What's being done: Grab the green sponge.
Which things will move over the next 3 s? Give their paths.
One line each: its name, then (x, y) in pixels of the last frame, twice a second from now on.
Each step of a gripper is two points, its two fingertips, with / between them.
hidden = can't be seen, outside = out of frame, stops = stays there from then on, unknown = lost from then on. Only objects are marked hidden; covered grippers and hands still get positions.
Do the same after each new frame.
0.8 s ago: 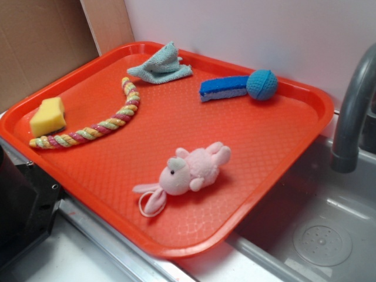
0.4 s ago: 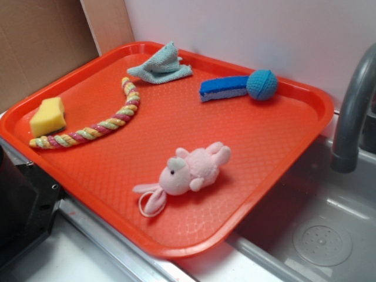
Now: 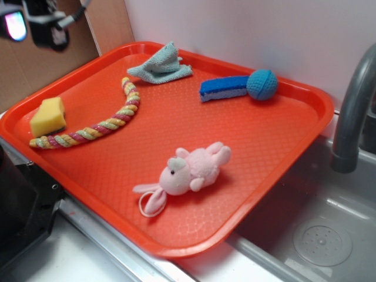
yellow and green sponge: (48, 118) (47, 118) (46, 119) (54, 116) (49, 96) (32, 42) (41, 11)
robot's right gripper: (24, 42)/(61, 49) (26, 88)/(71, 80) (34, 107)/(77, 101) (46, 122)/(86, 119) (53, 115)/(77, 114) (41, 43)/(59, 44) (58, 15)/(75, 20)

